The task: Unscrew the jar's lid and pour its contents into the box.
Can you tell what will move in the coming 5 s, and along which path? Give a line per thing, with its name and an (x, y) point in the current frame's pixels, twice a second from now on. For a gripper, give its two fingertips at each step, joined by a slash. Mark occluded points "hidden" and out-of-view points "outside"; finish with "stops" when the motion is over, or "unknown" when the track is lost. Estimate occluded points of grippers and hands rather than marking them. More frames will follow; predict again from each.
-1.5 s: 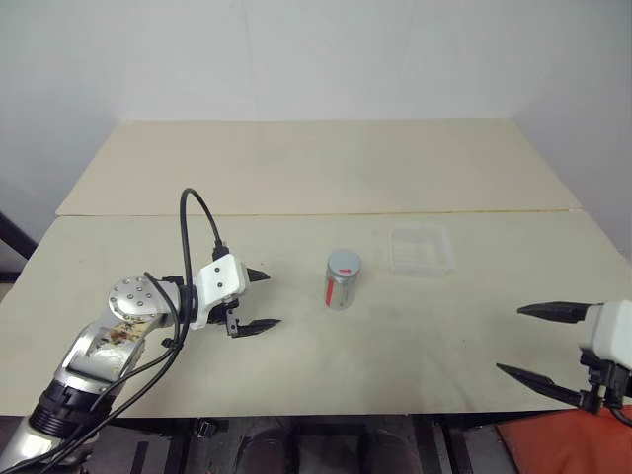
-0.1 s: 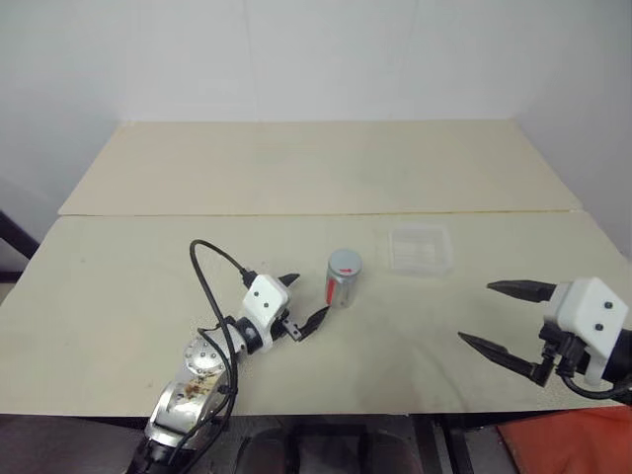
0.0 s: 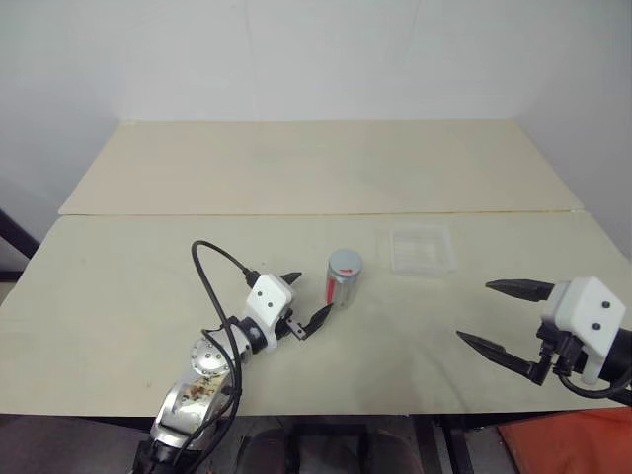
silver jar with red stripe: (342, 283) (343, 283) (344, 283) (345, 283) (342, 278) (316, 256) (345, 267) (350, 267) (352, 268) (363, 285) (367, 291)
gray lid with red arrow: (345, 263) (346, 263) (347, 263) (348, 263) (346, 260) (319, 236) (349, 247) (355, 248) (359, 250) (370, 268) (374, 275)
left gripper: (302, 273)/(333, 303) (315, 268)/(347, 297) (328, 263)/(362, 291) (335, 262)/(362, 284) (335, 261)/(359, 276) (309, 242)/(334, 256) (342, 256)/(359, 279) (346, 256)/(363, 279) (348, 257)/(365, 279) (360, 270)/(376, 298) (365, 276)/(384, 304)
right gripper: (485, 284)/(455, 331) (487, 286)/(457, 332) (489, 287)/(459, 334) (491, 287)/(460, 334) (495, 286)/(462, 332) (452, 241)/(411, 275) (366, 229)/(327, 260) (361, 229)/(325, 254) (361, 228)/(331, 250) (364, 246)/(345, 276) (354, 257)/(360, 293)

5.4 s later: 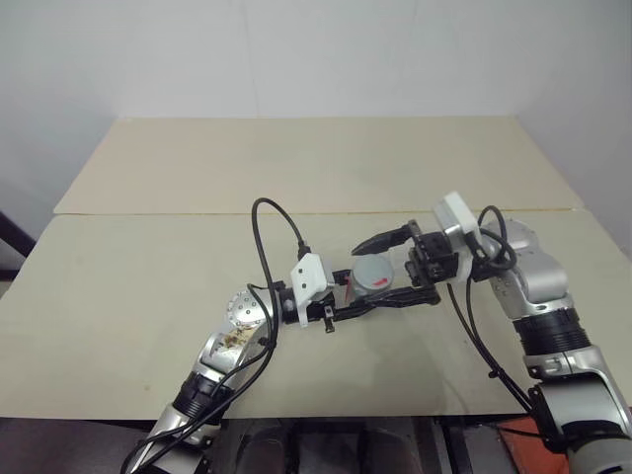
silver jar with red stripe: (366, 289) (362, 282) (362, 277) (361, 273) (360, 273) (362, 279) (364, 287) (364, 289) (364, 285) stops
gray lid with red arrow: (372, 274) (368, 267) (367, 259) (366, 255) (366, 255) (368, 262) (370, 270) (370, 274) (370, 269) stops
left gripper: (364, 274)/(380, 302) (359, 269)/(380, 291) (358, 264)/(377, 287) (356, 260)/(374, 284) (355, 260)/(373, 283) (358, 266)/(376, 290) (361, 273)/(380, 298) (362, 276)/(381, 302) (361, 271)/(380, 296) stops
right gripper: (352, 253)/(360, 301) (406, 220)/(381, 268) (386, 233)/(346, 264) (380, 232)/(336, 257) (374, 233)/(340, 252) (365, 241)/(348, 265) (357, 252)/(358, 283) (355, 253)/(362, 289) (379, 233)/(359, 273) (381, 234)/(350, 274) (376, 235)/(344, 271)

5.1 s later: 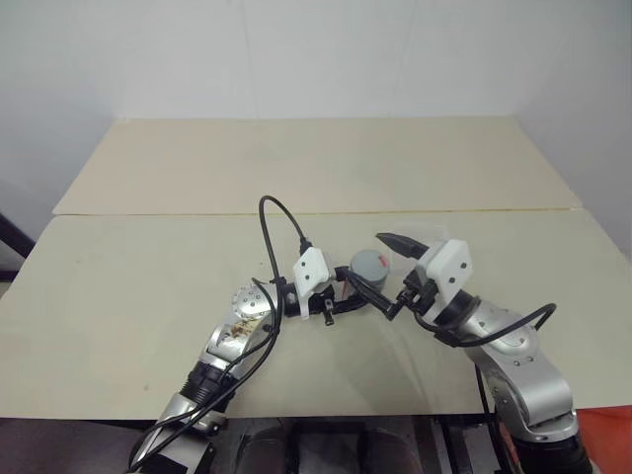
right gripper: (375, 235)/(343, 271) (400, 245)/(365, 277) (419, 245)/(382, 277) (400, 242)/(365, 281) (398, 246)/(362, 281) (402, 251)/(368, 286) (394, 255)/(363, 294) (387, 243)/(355, 278) (379, 248)/(352, 285) (375, 253)/(351, 282) (373, 254)/(352, 279)

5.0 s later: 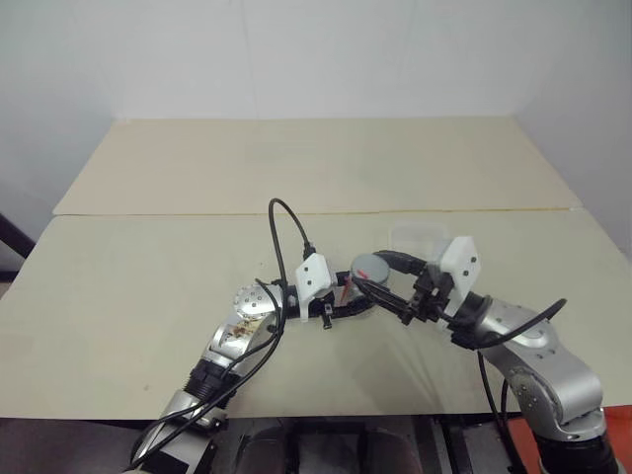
silver jar with red stripe: (363, 286) (362, 286) (361, 276) (360, 251) (393, 196) (424, 202) (400, 193) (401, 162) (420, 132) (400, 142) (379, 151)
gray lid with red arrow: (370, 270) (424, 251) (464, 349) (461, 353) (465, 356) (469, 357) (465, 355) (467, 357) (471, 359) (467, 356) (463, 354)
left gripper: (361, 274)/(378, 299) (361, 274)/(378, 299) (359, 262)/(377, 287) (354, 238)/(371, 257) (392, 198)/(403, 179) (423, 200)/(445, 199) (399, 183)/(417, 195) (397, 155)/(417, 157) (415, 132)/(436, 117) (394, 137)/(416, 134) (372, 141)/(395, 151)
right gripper: (373, 254)/(353, 278) (431, 235)/(402, 255) (470, 340)/(442, 348) (484, 298)/(441, 313) (486, 287)/(440, 302) (497, 291)/(448, 304) (493, 293)/(445, 305) (491, 293)/(443, 306) stops

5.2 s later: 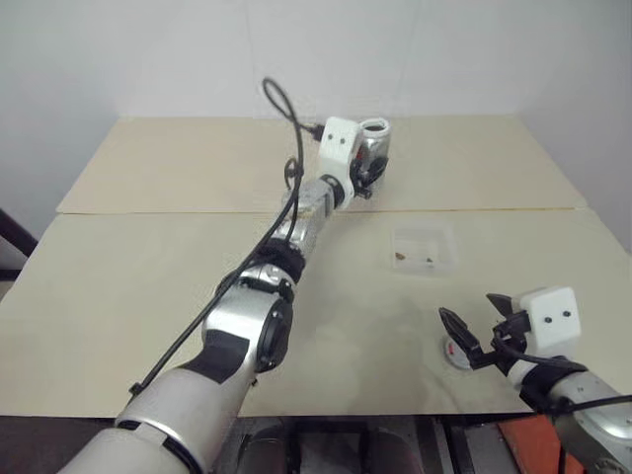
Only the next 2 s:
silver jar with red stripe: (371, 155) (353, 216) (347, 247) stops
left gripper: (363, 143)/(387, 158) (345, 204)/(369, 218) (338, 238)/(363, 256) (321, 251)/(351, 275) (294, 264)/(321, 293)
right gripper: (486, 294)/(439, 308) (472, 293)/(428, 306) (470, 296)/(427, 309) stops

